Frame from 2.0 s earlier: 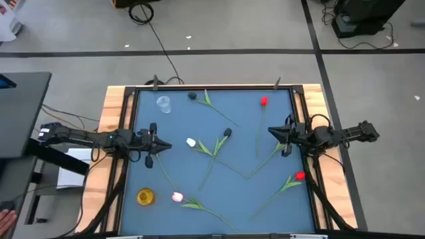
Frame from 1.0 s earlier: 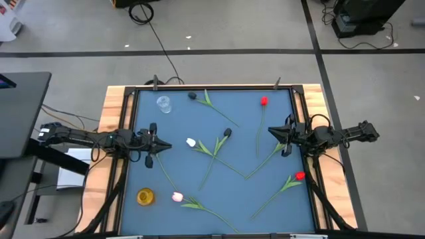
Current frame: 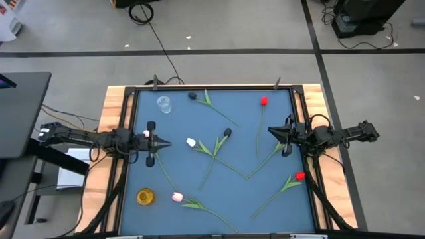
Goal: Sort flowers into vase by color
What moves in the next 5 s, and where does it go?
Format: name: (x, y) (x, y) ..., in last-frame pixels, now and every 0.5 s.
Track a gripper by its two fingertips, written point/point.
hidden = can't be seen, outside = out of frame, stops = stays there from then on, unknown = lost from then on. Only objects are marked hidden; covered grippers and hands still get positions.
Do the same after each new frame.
red tulip with bare stem: (261, 126) (261, 126) (261, 126) (261, 126) (261, 126) (261, 126) (261, 126) (261, 126) (260, 125) (244, 106) (226, 90)
robot's left gripper: (172, 144)/(172, 145) (169, 133)/(169, 134) (166, 122)/(166, 123) (172, 119)/(173, 121) (169, 98)/(173, 100) (174, 92)/(179, 95) (187, 105)/(192, 107) (188, 109)/(192, 111) (183, 110)/(187, 112) (189, 105)/(193, 108) (209, 100)/(210, 104)
robot's right gripper: (268, 130)/(268, 128) (271, 123)/(272, 121) (282, 107)/(282, 107) (273, 106)/(273, 106) (257, 105)/(258, 105) (247, 113)/(251, 112) (265, 115)/(272, 114) (261, 117)/(267, 117) (261, 118)/(263, 118) (243, 102)/(244, 102) (224, 84)/(224, 84)

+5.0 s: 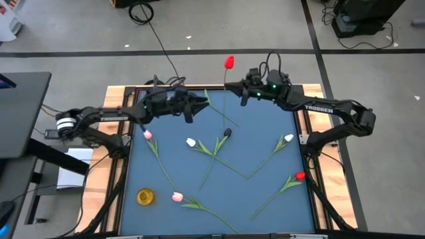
red tulip with bare stem: (226, 90) (224, 89) (223, 88) (225, 90) (227, 97) (206, 117) stops
robot's left gripper: (209, 100)/(210, 104) (223, 101)/(224, 107) (221, 107)/(221, 107) (217, 108)/(217, 108) (218, 109)/(218, 109) (206, 110)/(209, 112) (200, 111)/(205, 113) (200, 112)/(205, 115) (205, 115)/(210, 117) (194, 115)/(200, 118) (180, 115)/(185, 117)
robot's right gripper: (224, 84)/(224, 84) (221, 82)/(221, 82) (221, 82)/(221, 82) (222, 81)/(222, 81) (228, 85)/(229, 83) (241, 100)/(244, 100) (231, 106)/(234, 106) (226, 112)/(230, 112) (240, 112)/(244, 111) (224, 113)/(227, 112) (205, 110)/(208, 110)

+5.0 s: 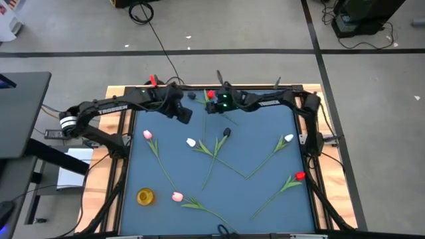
red tulip with bare stem: (206, 117) (206, 117) (206, 117) (206, 117) (203, 113) (195, 84) (187, 64) (198, 58) (203, 59) (198, 64) (191, 71)
robot's left gripper: (180, 115)/(185, 117) (174, 117)/(180, 120) (173, 116)/(179, 120) (173, 116)/(178, 120) (173, 115)/(178, 120) (189, 106)/(192, 111) (193, 92)/(197, 96) (195, 88)/(196, 88) (196, 91)/(196, 92) (196, 94)/(196, 94) (183, 97)/(186, 100)
robot's right gripper: (205, 110)/(208, 110) (205, 107)/(208, 107) (202, 120)/(205, 120) (203, 127)/(206, 127) (203, 123)/(203, 123) (198, 98)/(198, 98) (190, 84)/(191, 84) (192, 81)/(192, 81) (196, 75)/(197, 72) (197, 69)/(197, 67) (192, 78)/(192, 77)

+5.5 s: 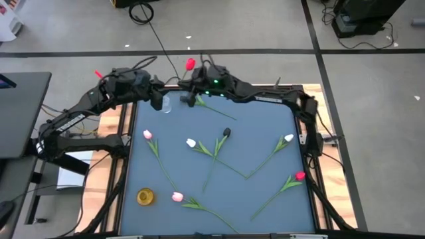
red tulip with bare stem: (183, 77) (169, 74) (167, 73) (168, 74) (168, 79) (169, 84) (171, 82) (176, 99) (169, 95) stops
robot's left gripper: (164, 86)/(169, 90) (159, 90)/(164, 94) (157, 92)/(162, 96) (157, 92)/(162, 96) (157, 92)/(162, 96) (156, 91)/(161, 95) (153, 88)/(159, 91) (154, 89)/(160, 93) (154, 89)/(160, 92) (161, 97)/(166, 101) (157, 113)/(163, 117)
robot's right gripper: (178, 84)/(178, 83) (162, 80)/(162, 80) (161, 74)/(162, 73) (162, 77)/(162, 77) (163, 80)/(163, 79) (163, 88)/(166, 82) (172, 79)/(177, 70) (169, 95)/(173, 88) (178, 68)/(184, 61) (220, 82)/(228, 78) (224, 120)/(230, 115)

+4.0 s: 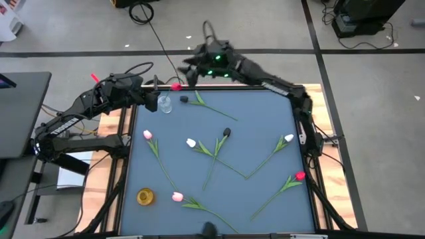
red tulip with leaves: (280, 192) (280, 192) (280, 192) (280, 192) (280, 192) (280, 192) (280, 192) (279, 197) (246, 192) (233, 180) (231, 173)
robot's left gripper: (154, 89)/(160, 92) (161, 97)/(166, 101) (157, 113)/(163, 117) (158, 116)/(164, 121) (162, 120)/(167, 125) (189, 143)/(193, 149) (195, 159)/(199, 166) (200, 161)/(202, 168) (209, 164)/(208, 173) (216, 162)/(215, 172) (219, 160)/(219, 162)
robot's right gripper: (178, 68)/(184, 61) (220, 82)/(228, 78) (224, 120)/(230, 115) (240, 157)/(246, 152) (262, 185)/(263, 177) (289, 194)/(286, 187) (283, 193)/(281, 187) (277, 198)/(277, 197) (237, 195)/(238, 195) (224, 175)/(224, 175) (222, 172)/(223, 172)

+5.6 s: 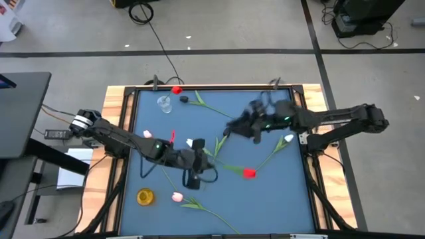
red tulip with leaves: (229, 167) (232, 143) (227, 120) (226, 121) (216, 121) (185, 116) (169, 105) (166, 97) (168, 92) stops
robot's left gripper: (214, 165)/(214, 165) (220, 149)/(220, 149) (218, 131)/(218, 131) (216, 134)/(216, 134) (204, 129)/(205, 133) (165, 103)/(172, 108) (150, 99)/(157, 102) stops
robot's right gripper: (226, 134)/(225, 129) (239, 110)/(241, 104) (231, 127)/(231, 119) (219, 124)/(219, 120) (211, 119)/(211, 118) (182, 111)/(183, 111) (166, 102)/(167, 102) (162, 91)/(163, 91) (165, 88)/(165, 87) stops

